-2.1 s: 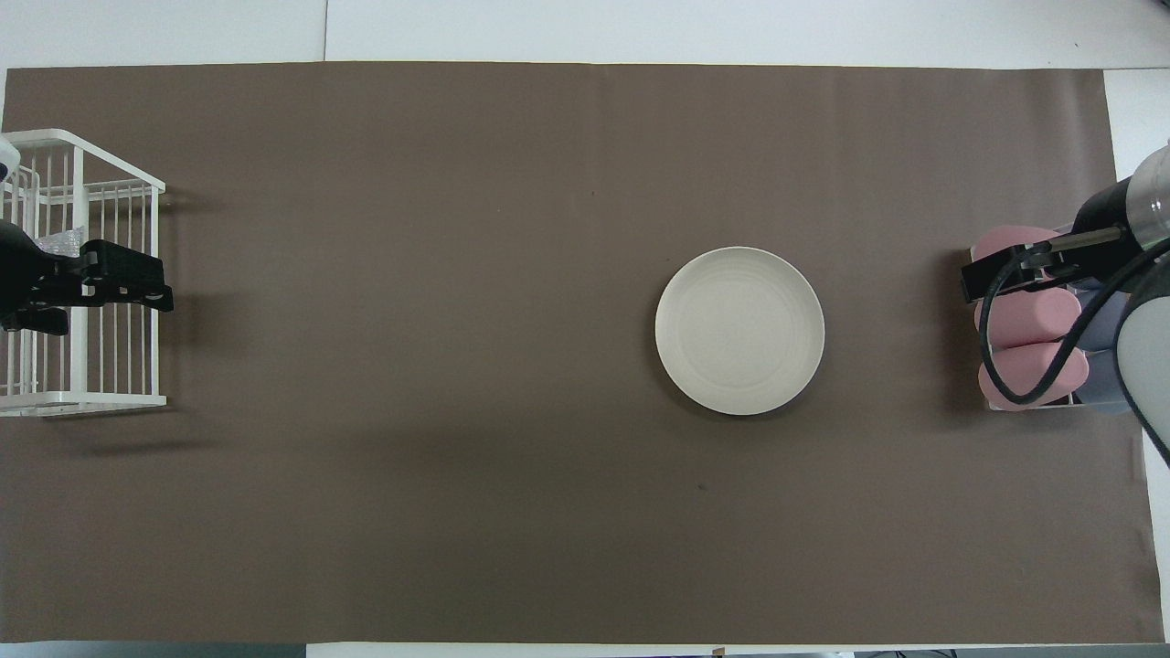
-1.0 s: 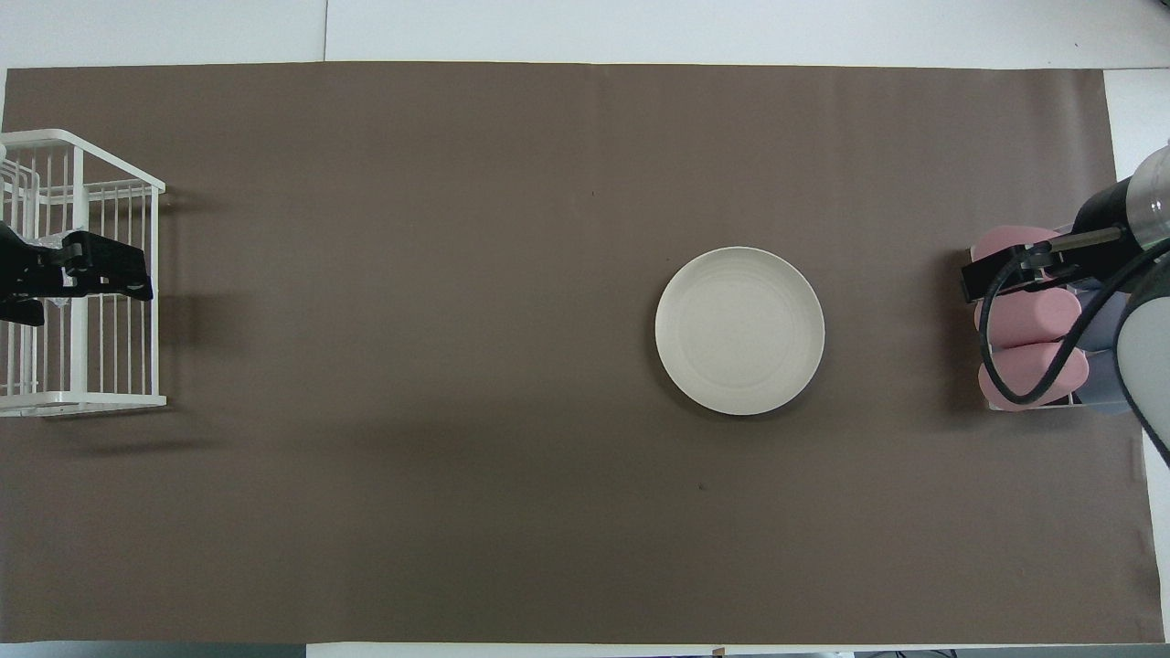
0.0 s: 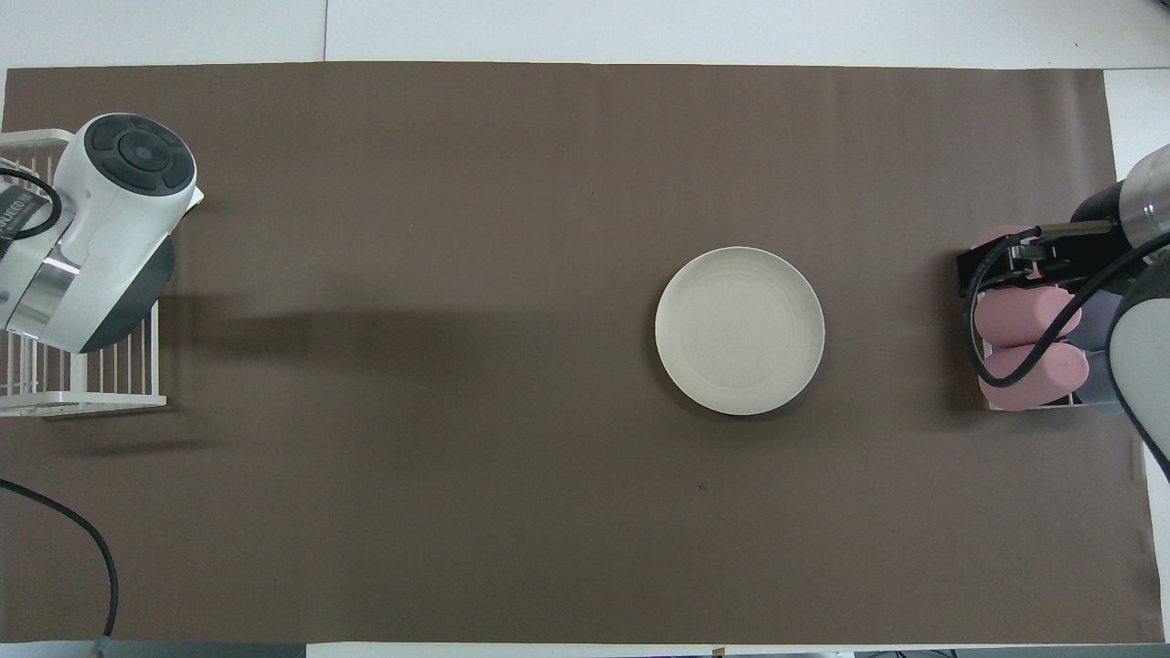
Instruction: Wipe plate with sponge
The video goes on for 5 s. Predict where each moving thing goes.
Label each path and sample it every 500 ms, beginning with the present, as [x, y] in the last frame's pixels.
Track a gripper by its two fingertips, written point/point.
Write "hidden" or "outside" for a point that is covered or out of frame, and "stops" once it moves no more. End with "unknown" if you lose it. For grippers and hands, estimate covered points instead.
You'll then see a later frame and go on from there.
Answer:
silver mesh sponge: hidden hidden hidden hidden hidden [179, 267] [284, 246] [366, 245] [433, 298] [473, 351] hidden
robot's left gripper: [119, 281]/[20, 277] [116, 281]/[24, 276] [91, 281]/[45, 279] [65, 276]/[61, 275] [70, 249]/[65, 250] [163, 245]/[158, 246] [261, 227]/[258, 229] [353, 224]/[351, 227] [409, 298]/[409, 301] [449, 363]/[449, 364] [465, 385]/[465, 385]
robot's right gripper: [1068, 280]/[966, 284] [1064, 281]/[962, 285] [1060, 282]/[957, 285] [1058, 282]/[956, 286] [1048, 288]/[945, 282] [976, 312]/[874, 286] [911, 339]/[822, 284] [829, 358]/[757, 284] [728, 382]/[667, 302] [578, 378]/[531, 299] [529, 399]/[484, 320]

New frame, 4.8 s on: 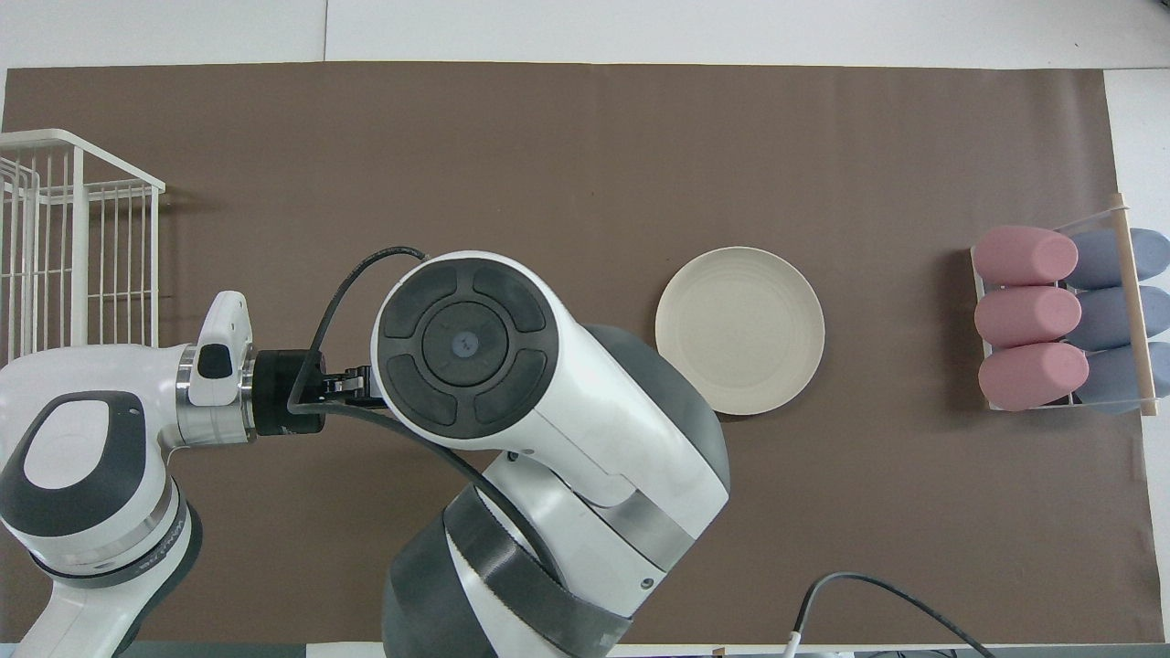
silver mesh sponge: hidden [490, 384] [488, 384] [490, 385] [492, 386] [497, 386] [561, 373] [616, 373] [707, 366] [697, 371] [722, 357]
robot's left gripper: [462, 383]/[462, 383] [467, 386]/[467, 386] [466, 388]/[466, 388] [466, 389]/[466, 389] [466, 392]/[466, 392] [465, 392]/[464, 393] [451, 391]/[449, 393] [431, 385]/[423, 389] [400, 383]/[366, 384] [340, 370]/[281, 366] [326, 365]/[266, 362]
robot's right gripper: [533, 406]/[486, 326] [529, 403]/[489, 326] [547, 414]/[508, 338] [526, 408]/[496, 344] [514, 382]/[508, 369] [515, 377]/[511, 369] [585, 357]/[581, 349] [632, 365]/[628, 358] [721, 362]/[717, 355] [710, 363]/[707, 357] [722, 352]/[718, 346]

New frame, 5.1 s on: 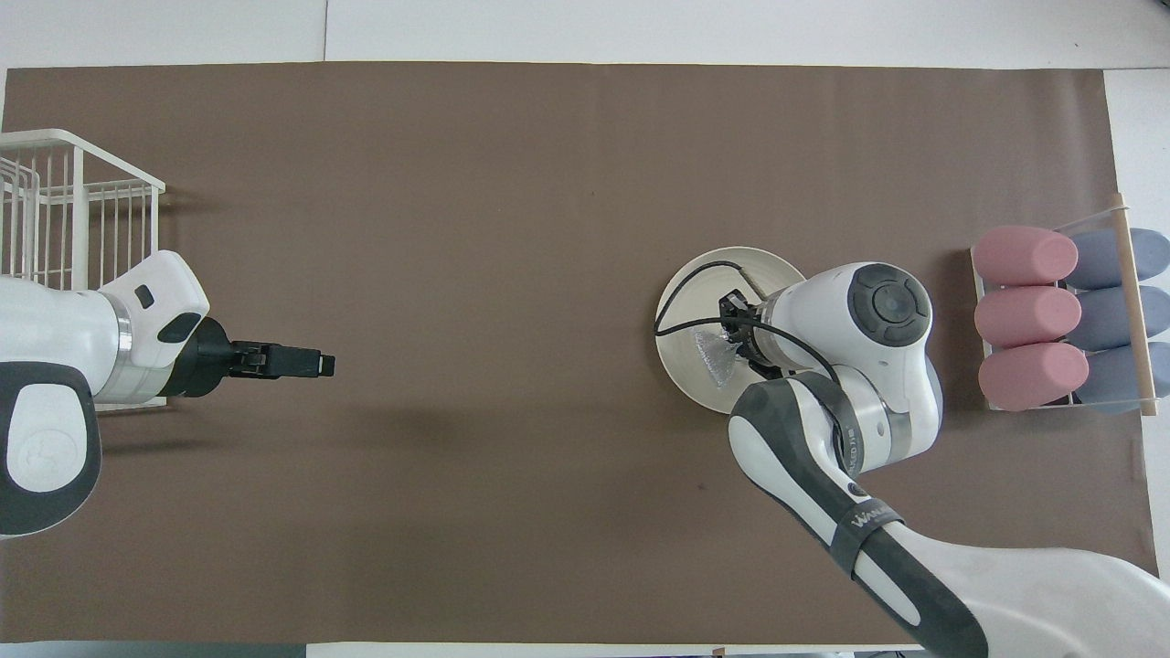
silver mesh sponge: [728, 355] [755, 339] [756, 337] [694, 363] [755, 338] [739, 342] [682, 365] [660, 355] [602, 363] [551, 394] [554, 391]
robot's left gripper: [326, 364]/[266, 362] [326, 361]/[265, 361] [325, 358]/[264, 358] [324, 356]/[264, 356] [324, 353]/[263, 355] [323, 352]/[262, 353] [323, 351]/[262, 353] [324, 350]/[264, 353] [366, 318]/[326, 343] [431, 318]/[408, 346] [485, 350]/[461, 370]
robot's right gripper: [739, 344]/[735, 339] [763, 331]/[758, 326] [761, 327]/[757, 321] [700, 355]/[697, 349] [763, 327]/[759, 322] [748, 332]/[744, 327] [694, 356]/[690, 350] [688, 337]/[684, 330] [601, 371]/[597, 363] [572, 390]/[568, 382] [574, 386]/[571, 378]

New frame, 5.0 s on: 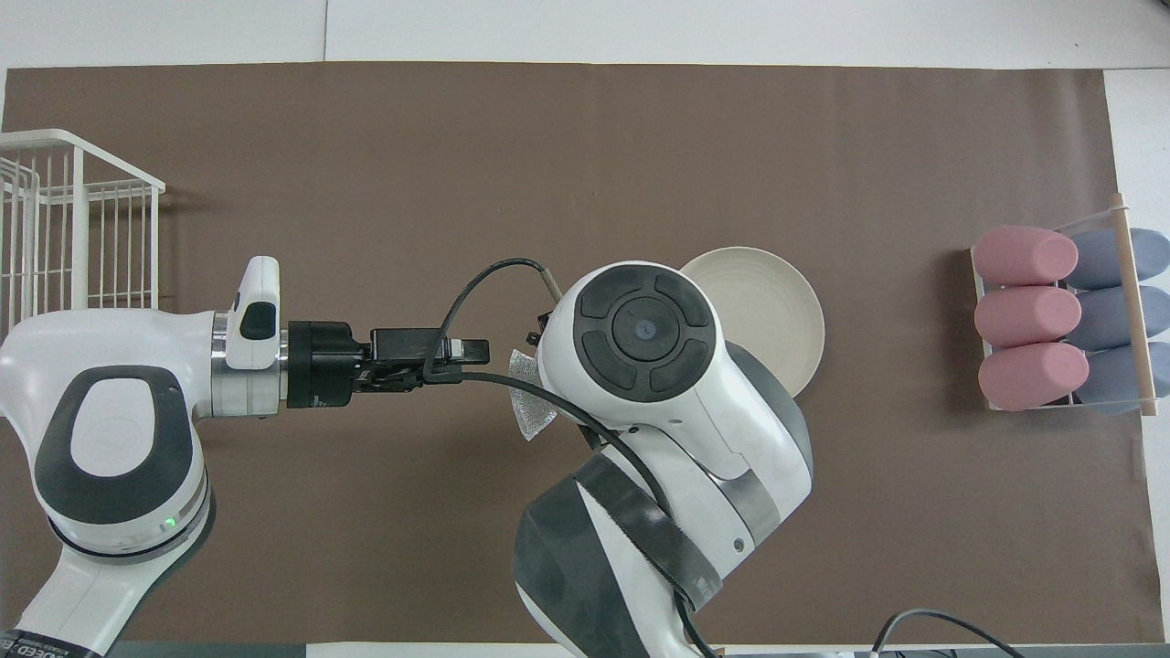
silver mesh sponge: [554, 391] [556, 387] [556, 386] [556, 385] [557, 382] [506, 381] [402, 365] [318, 344] hidden hidden [44, 265]
robot's left gripper: [484, 350]/[459, 370] [526, 366]/[502, 385] [536, 379]/[530, 383] [534, 382]/[533, 383] [531, 381]/[530, 382] [487, 384]/[485, 385] [391, 359]/[388, 360] [246, 320]/[242, 321] [118, 295]/[113, 295] [62, 252]/[58, 250] [44, 256]/[40, 255]
robot's right gripper: [574, 387]/[570, 379] [574, 382]/[570, 374] [574, 381]/[571, 373] [575, 380]/[571, 372] [636, 368]/[602, 308] [793, 301]/[727, 242] [883, 294]/[796, 264] [965, 271]/[876, 272] [974, 291]/[883, 298] [989, 270]/[894, 281] [997, 273]/[902, 284]

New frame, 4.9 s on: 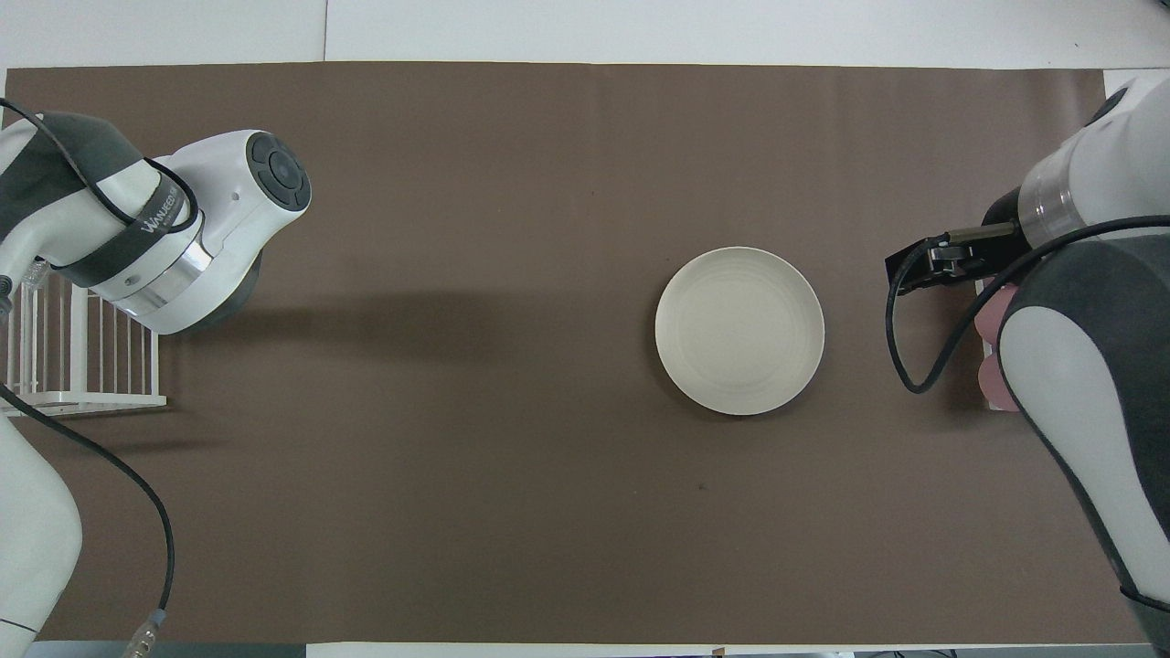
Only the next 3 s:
robot's left gripper: [37, 253]/[33, 253] [59, 258]/[54, 257] [106, 261]/[38, 252] [154, 255]/[57, 257] [163, 226]/[66, 252] [127, 282]/[24, 309] [164, 287]/[70, 310]
robot's right gripper: [995, 272]/[900, 283] [1011, 282]/[915, 291] [1045, 279]/[946, 284] [1146, 275]/[1043, 276] stops

